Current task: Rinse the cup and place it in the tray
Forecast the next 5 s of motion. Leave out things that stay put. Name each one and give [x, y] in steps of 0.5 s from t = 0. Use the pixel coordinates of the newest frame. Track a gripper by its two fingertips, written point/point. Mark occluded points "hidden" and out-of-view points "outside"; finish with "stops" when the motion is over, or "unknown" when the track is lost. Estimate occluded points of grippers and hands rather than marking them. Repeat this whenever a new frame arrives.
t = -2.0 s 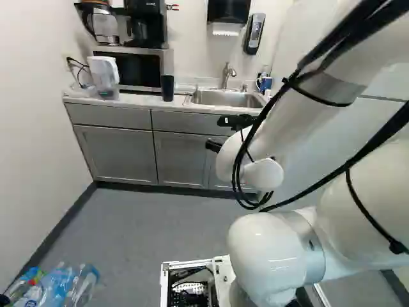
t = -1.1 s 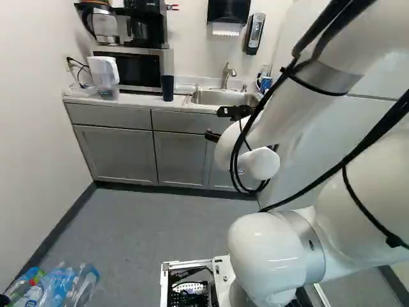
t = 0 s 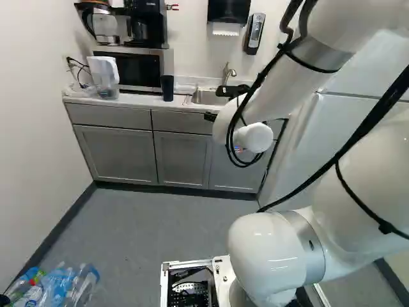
black two-finger gripper: [206, 114]/[242, 118] [206, 107]/[241, 111] [206, 101]/[240, 104] [206, 96]/[240, 99] [206, 91]/[239, 93] [206, 86]/[238, 88] [206, 81]/[238, 82] [206, 75]/[238, 77] [206, 70]/[238, 72] [206, 66]/[238, 68] [206, 65]/[238, 67]

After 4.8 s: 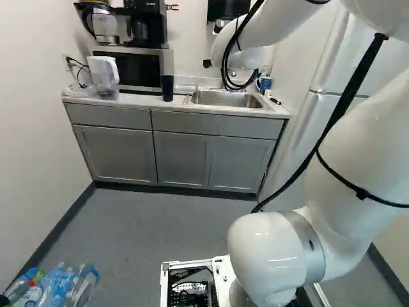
dark blue cup: [167, 88] [167, 89] [167, 90] [166, 91] [170, 92] [176, 94] [177, 96] [172, 98] [167, 100] stops

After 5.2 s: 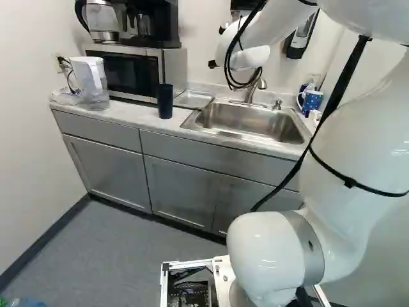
black two-finger gripper: [211, 67]/[242, 68] [216, 69]/[246, 71] [220, 71]/[249, 73] [225, 72]/[252, 74] [229, 72]/[255, 74] [230, 70]/[257, 72] [230, 67]/[257, 69] [230, 64]/[256, 66] [225, 64]/[253, 66] [220, 69]/[249, 71] [219, 79]/[249, 82]

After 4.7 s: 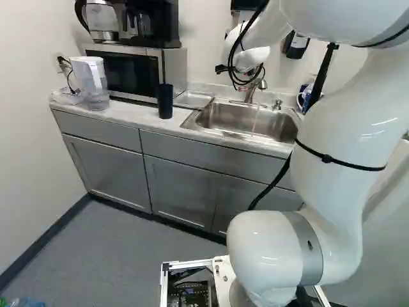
black two-finger gripper: [218, 72]/[248, 74] [219, 84]/[250, 87] [223, 95]/[255, 98] [231, 101]/[264, 105] [240, 102]/[273, 107] [242, 102]/[274, 107] [234, 102]/[267, 106] [223, 101]/[256, 105] [213, 100]/[245, 104] [203, 101]/[235, 104] [192, 102]/[224, 103]

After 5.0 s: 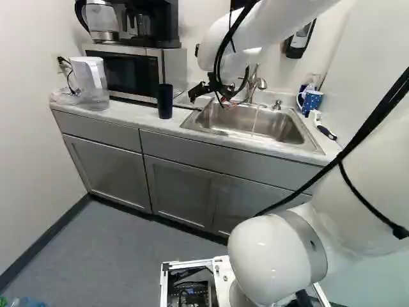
black two-finger gripper: [192, 102]/[224, 103] [181, 101]/[213, 102] [170, 101]/[202, 101] [159, 101]/[191, 100] [150, 101]/[182, 100] [149, 99]/[181, 97] [147, 93]/[179, 92] [146, 89]/[178, 89] [145, 90]/[178, 90] [145, 92]/[178, 92] [145, 95]/[178, 95]

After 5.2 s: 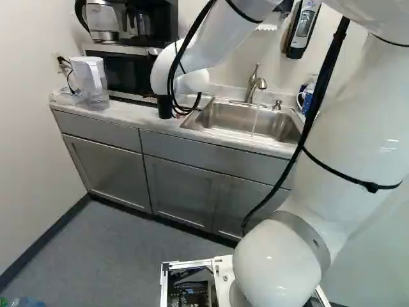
dark blue cup: [165, 101] [165, 101] [165, 101] [165, 101] [164, 100] [169, 96] [175, 91] [186, 87] [196, 83] [205, 84] [213, 84]
black two-finger gripper: [146, 97]/[178, 97] [148, 98]/[180, 98] [150, 100]/[181, 101] [151, 100]/[179, 101] [157, 98]/[172, 99] [162, 94]/[176, 94] [168, 89]/[183, 90] [178, 85]/[193, 86] [189, 81]/[203, 83] [198, 82]/[213, 83] [206, 82]/[220, 83]

